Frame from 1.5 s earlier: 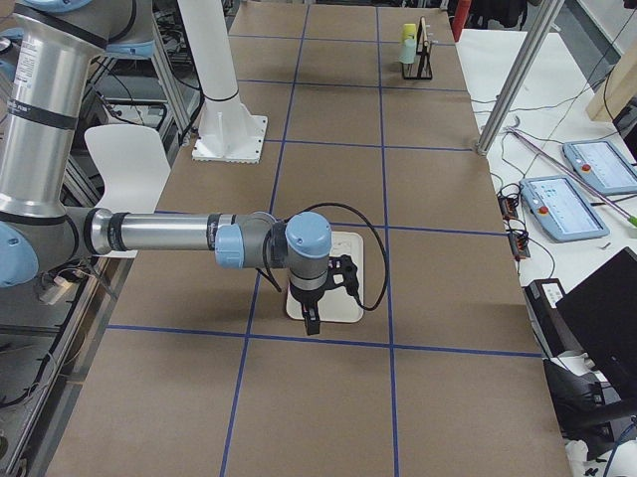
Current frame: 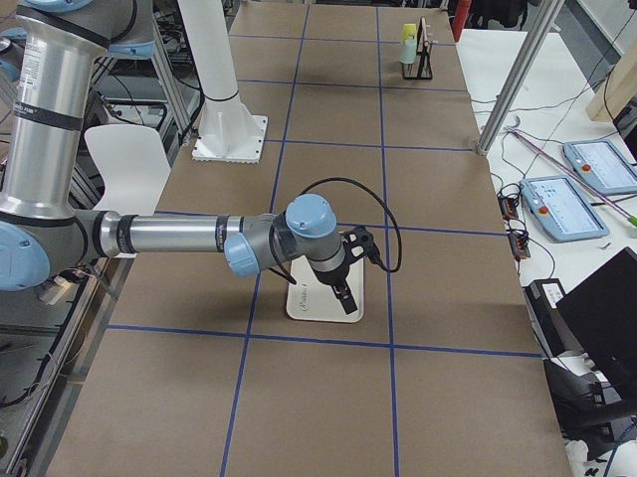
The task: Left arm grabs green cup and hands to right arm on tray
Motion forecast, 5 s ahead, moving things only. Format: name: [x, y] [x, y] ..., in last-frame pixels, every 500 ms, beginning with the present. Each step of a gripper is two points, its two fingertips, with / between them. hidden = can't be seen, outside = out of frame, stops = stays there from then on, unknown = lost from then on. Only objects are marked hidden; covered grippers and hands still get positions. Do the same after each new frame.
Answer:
pale green cup: [407, 51] [407, 51] [407, 51] [407, 51] [407, 51] [407, 51] [408, 48] [409, 38] [411, 29] [408, 14] [398, 6]
robot's left gripper: outside outside [411, 9]/[405, 18] [414, 25]/[408, 34] [411, 36]/[405, 47] [410, 44]/[404, 55] [409, 47]/[404, 56] [410, 45]/[406, 53] [412, 29]/[408, 36] [407, 4]/[403, 9] [400, 7]/[397, 10]
robot's right gripper: [336, 278]/[351, 308] [354, 250]/[371, 276] [368, 207]/[381, 233] [370, 195]/[382, 220] [369, 194]/[382, 219] [369, 194]/[382, 219] [369, 194]/[382, 219] [369, 193]/[382, 218] [369, 193]/[382, 218] [372, 186]/[385, 211] [380, 146]/[389, 173]

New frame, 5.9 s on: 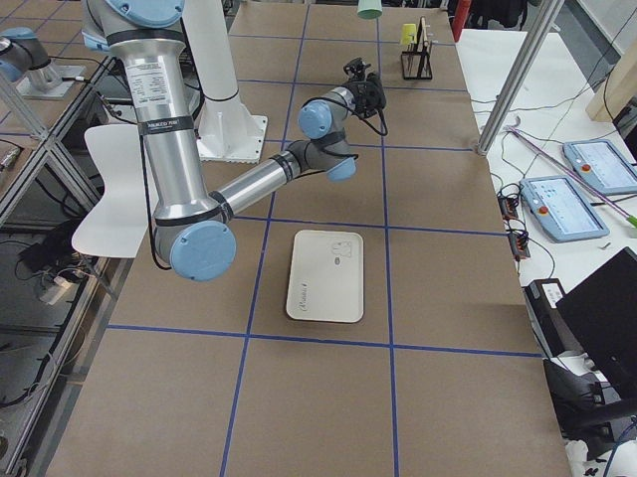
pale green cup: [369, 7] [349, 10] [336, 12] stops
robot's left gripper: [369, 5]/outside [351, 12]/[349, 1] [329, 11]/outside [328, 7]/outside [336, 12]/outside [340, 15]/outside [341, 15]/outside [340, 17]/outside [336, 19]/[333, 2] stops
robot's right gripper: [369, 68]/[378, 98] [348, 24]/[359, 54] outside/[343, 28] outside/[340, 28] [330, 3]/[340, 31] [326, 1]/[336, 29] outside/[335, 27] outside/[336, 22] outside/[338, 19] outside/[338, 14] [335, 2]/[337, 5]

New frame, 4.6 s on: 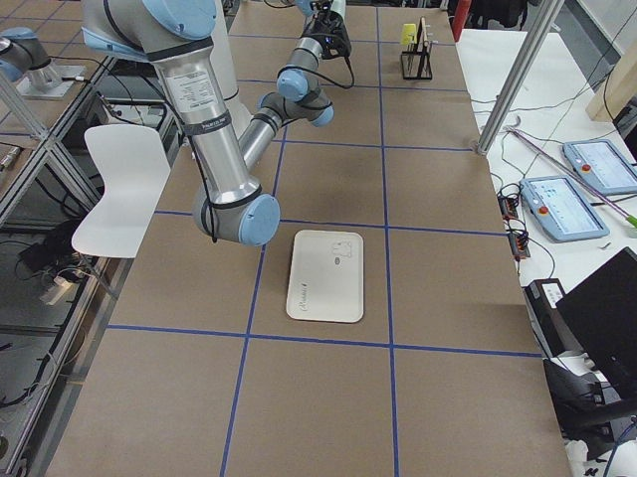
pale green cup: [336, 10] [339, 14] [342, 18] [356, 39] [380, 74] [384, 120] [386, 166] [379, 204] [361, 230] [351, 247] [346, 257]
robot's left gripper: [335, 19]/[331, 1] [334, 19]/[330, 0] [335, 19]/outside [336, 21]/outside [345, 38]/[341, 18] [359, 56]/[355, 49] [372, 43]/[367, 47] [378, 13]/[371, 23] outside/[356, 10] outside outside
robot's right gripper: outside/[338, 11] [336, 2]/[337, 5] [336, 5]/[337, 7] [353, 24]/[353, 25] [381, 62]/[381, 64] [401, 103]/[401, 105] [399, 153]/[399, 155] [376, 205]/[376, 207] [357, 229]/[357, 230] [353, 235]/[353, 237] [347, 246]/[347, 247]

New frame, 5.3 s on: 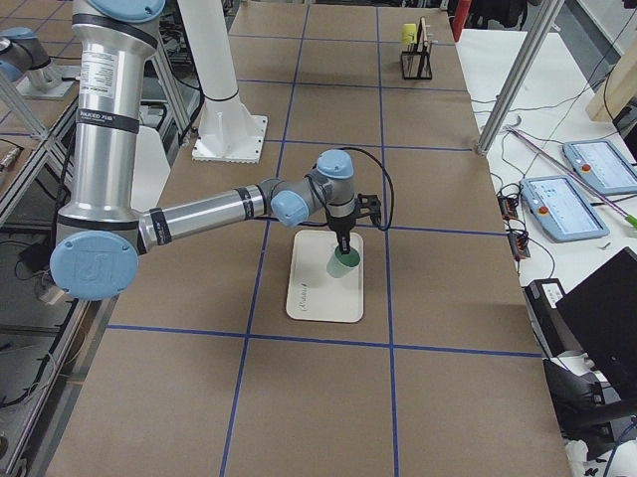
robot's right gripper: [346, 252]/[346, 253] [348, 252]/[347, 253] [347, 257]/[347, 259] [344, 257]/[344, 258] [343, 256]/[341, 262] [341, 239]/[337, 260] [338, 237]/[339, 260] [335, 256]/[342, 282] [326, 285]/[335, 317] [296, 318]/[301, 353] [289, 327]/[292, 363]

